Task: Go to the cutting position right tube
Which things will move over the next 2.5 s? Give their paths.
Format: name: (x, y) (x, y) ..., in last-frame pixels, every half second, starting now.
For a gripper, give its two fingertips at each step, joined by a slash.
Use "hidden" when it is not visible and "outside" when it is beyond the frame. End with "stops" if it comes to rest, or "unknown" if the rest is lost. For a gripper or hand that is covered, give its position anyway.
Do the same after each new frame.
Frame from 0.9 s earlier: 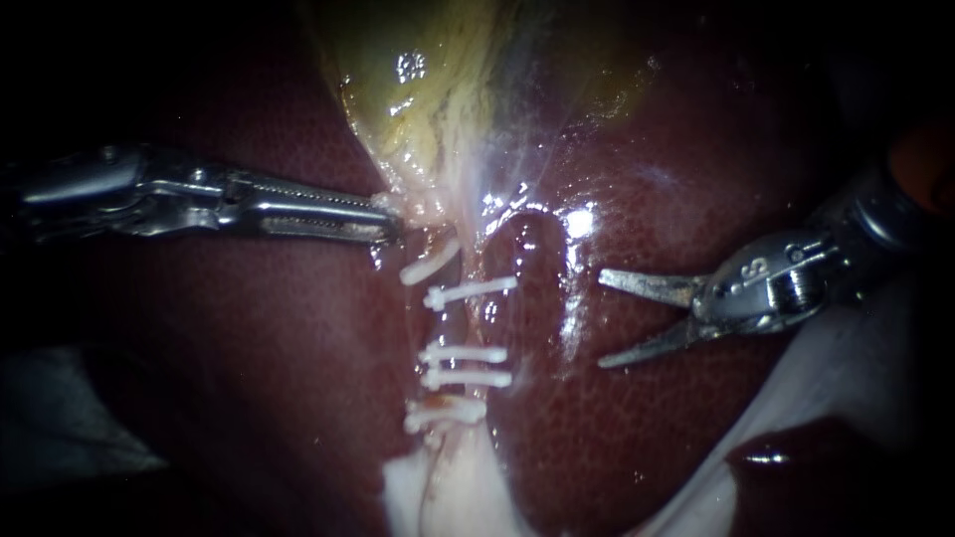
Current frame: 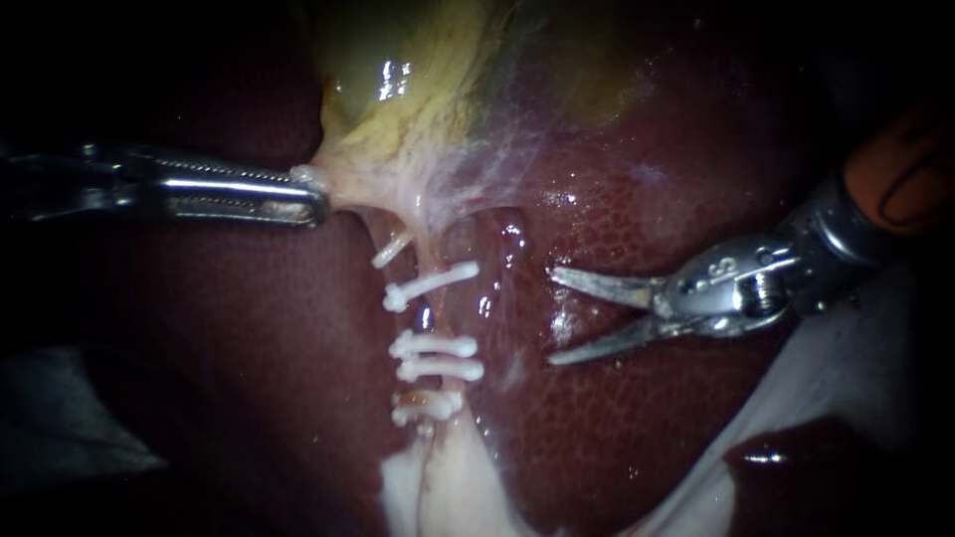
right gripper: (552, 274)/(549, 359) (494, 276)/(489, 346) (449, 288)/(446, 348) (415, 298)/(415, 357) (380, 307)/(384, 367) (360, 313)/(366, 373)

